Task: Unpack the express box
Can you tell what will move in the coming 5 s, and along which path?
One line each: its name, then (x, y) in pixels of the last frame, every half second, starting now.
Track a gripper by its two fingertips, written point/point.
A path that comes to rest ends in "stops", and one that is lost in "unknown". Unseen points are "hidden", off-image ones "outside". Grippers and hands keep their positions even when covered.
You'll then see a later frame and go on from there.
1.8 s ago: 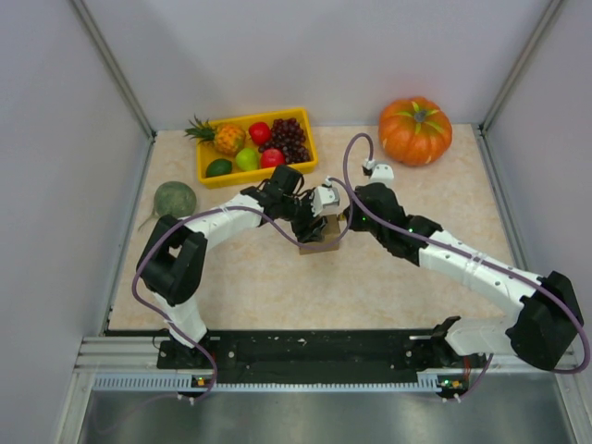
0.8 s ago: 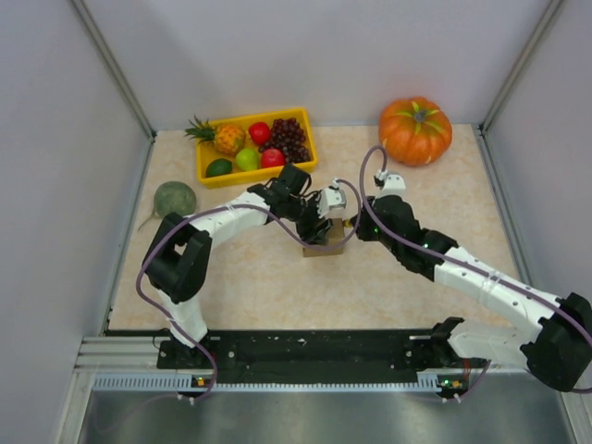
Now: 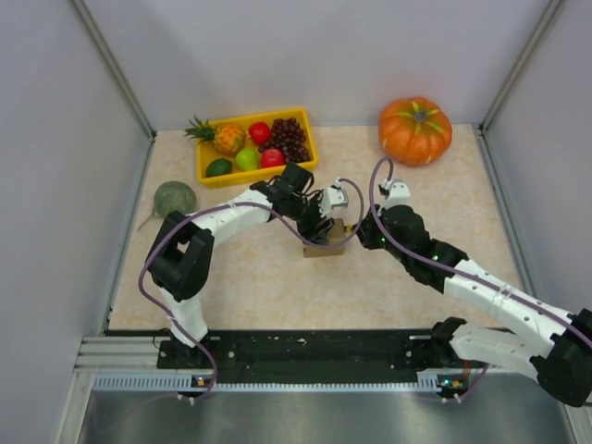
brown cardboard box: (324, 238) (325, 237) (325, 237) (323, 234) (321, 230) (315, 228) (311, 228) (310, 226) (315, 225) (327, 223) (332, 222)
yellow utility knife: (365, 229) (366, 245) (369, 254) (364, 245) (358, 232) (345, 218) (332, 224) (321, 239) (328, 244) (349, 241) (370, 237)
robot's left gripper: (323, 226)/(326, 243) (323, 225)/(327, 241) (322, 221)/(329, 245) (326, 197)/(336, 224) (280, 193)/(300, 198) (289, 239)/(302, 241) (272, 216)/(284, 215) (285, 178)/(297, 179) (295, 202)/(304, 199) (300, 218)/(305, 216) (295, 208)/(316, 213)
robot's right gripper: (356, 228)/(357, 227) (357, 243)/(358, 242) (362, 254)/(363, 253) (360, 253)/(361, 253) (350, 239)/(351, 239) (335, 214)/(336, 214) (343, 203)/(345, 203) (306, 251)/(307, 251) (313, 241)/(315, 241) (337, 233)/(339, 233) (362, 230)/(363, 230)

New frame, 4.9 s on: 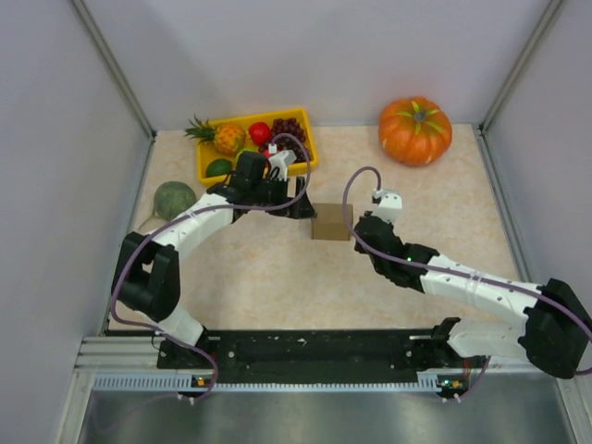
yellow utility knife: (368, 238) (381, 235) (386, 234) (379, 220) (376, 208) (375, 208) stops
robot's left gripper: (295, 211)/(316, 214) (318, 194)/(332, 216) (326, 205)/(334, 228) (328, 211)/(334, 228) stops
robot's right gripper: (360, 230)/(362, 230) (375, 227)/(376, 227) (379, 230)/(380, 231) (374, 215)/(375, 215) (369, 201)/(370, 201) (369, 202)/(370, 202) (370, 201)/(371, 201) (370, 199)/(371, 199) (367, 199)/(368, 200) stops

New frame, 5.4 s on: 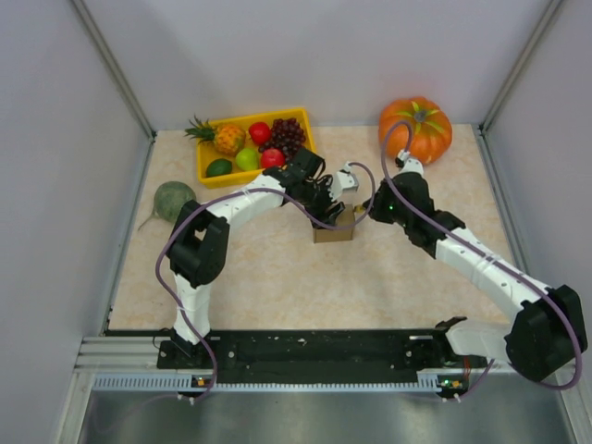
yellow utility knife: (374, 206) (378, 205) (376, 202) (374, 200) (373, 200) (373, 201) (375, 209) (402, 213) (403, 227) (405, 243) (400, 260)
robot's left gripper: (327, 211)/(333, 228) (328, 210)/(333, 227) (328, 210)/(333, 227) (328, 210)/(333, 227) (327, 209)/(333, 226) (327, 210)/(333, 226) (327, 209)/(334, 226) (320, 183)/(334, 208) (273, 158)/(303, 176) (251, 163)/(284, 176) (271, 174)/(294, 186)
robot's right gripper: (366, 206)/(367, 206) (373, 202)/(374, 202) (368, 201)/(369, 201) (366, 198)/(367, 198) (364, 197)/(365, 197) (364, 200)/(365, 200) (371, 208)/(372, 208) (397, 208)/(398, 208) (397, 223)/(399, 225) (404, 232)/(427, 243) (401, 199)/(424, 208)

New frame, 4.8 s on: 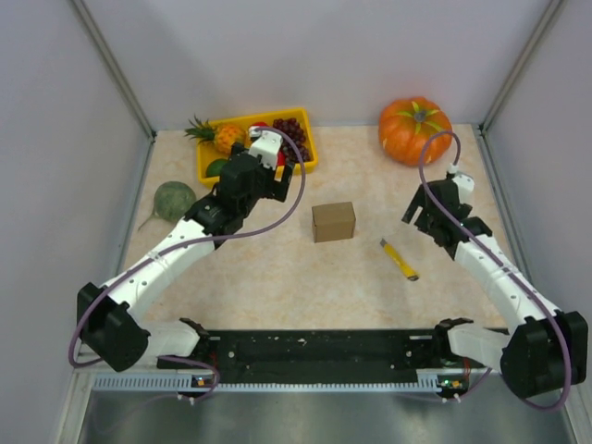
brown cardboard box: (333, 222) (334, 224) (336, 227) (334, 227) (323, 228) (313, 225) (296, 231) stops
robot's left gripper: (254, 165)/(286, 176) (306, 227)/(319, 236) (317, 244)/(328, 248) (308, 226)/(320, 227) (302, 237)/(311, 235) (295, 240)/(303, 235) (255, 237)/(267, 231) (267, 228)/(277, 222) (273, 232)/(278, 230) (269, 233)/(273, 230) (267, 234)/(271, 231)
robot's right gripper: (411, 215)/(438, 227) (351, 186)/(369, 189) (339, 196)/(351, 197) (348, 218)/(358, 219) (336, 224)/(346, 225) (317, 218)/(328, 219) (306, 216)/(319, 216) (306, 224)/(322, 222) (308, 230)/(313, 229) stops

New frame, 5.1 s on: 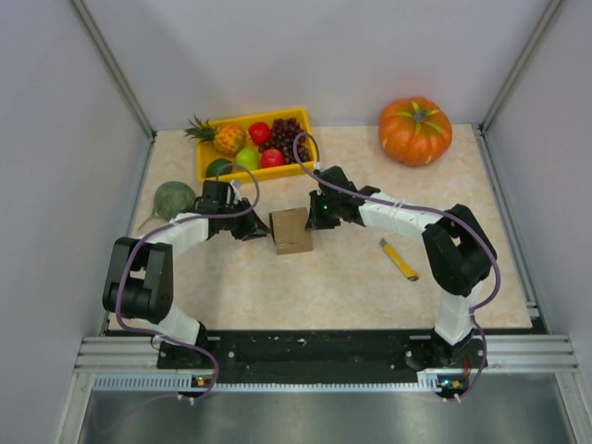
brown cardboard box: (291, 231) (287, 231) (287, 231) (288, 228) (291, 223) (290, 223) (290, 222) (290, 221) (289, 220) stops
robot's left gripper: (266, 234)/(269, 232) (257, 244)/(261, 241) (263, 246)/(265, 245) (262, 228)/(262, 228) (262, 226)/(262, 226) (262, 223)/(262, 223) (261, 213)/(261, 213) (261, 213)/(261, 213) (258, 215)/(258, 215) (254, 220)/(254, 220) (248, 220)/(248, 220)
robot's right gripper: (308, 229)/(309, 229) (308, 228)/(309, 228) (307, 228)/(309, 228) (310, 228)/(317, 228) (306, 213)/(327, 212) (302, 223)/(319, 221) (314, 225)/(329, 224) (325, 230)/(340, 229) (303, 223)/(317, 217) (287, 229)/(303, 216) (289, 234)/(305, 219)

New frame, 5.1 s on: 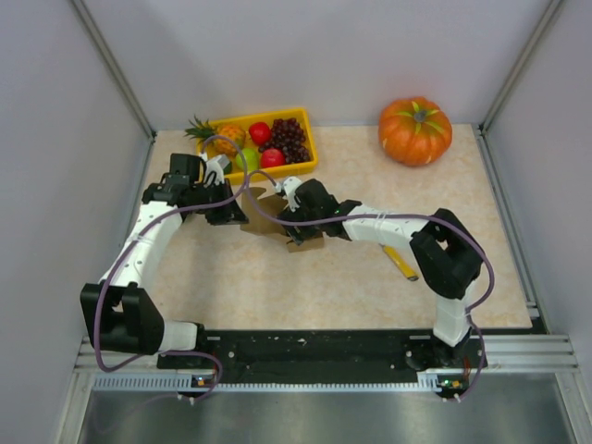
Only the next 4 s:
small round beige jar: hidden hidden hidden hidden (303, 203) hidden (376, 220) stops
robot's left gripper: (247, 220)/(247, 220) (247, 221)/(247, 221) (247, 221)/(247, 221) (247, 221)/(249, 221) (239, 225)/(260, 216) (242, 222)/(264, 212) (243, 217)/(264, 208) (235, 211)/(258, 204) (232, 216)/(255, 210)
robot's right gripper: (290, 235)/(305, 220) (287, 231)/(300, 219) (288, 230)/(299, 220) (288, 221)/(301, 212) (310, 190)/(325, 185) (362, 207)/(379, 208) (371, 215)/(387, 217) (368, 201)/(396, 206) (382, 228)/(410, 232)

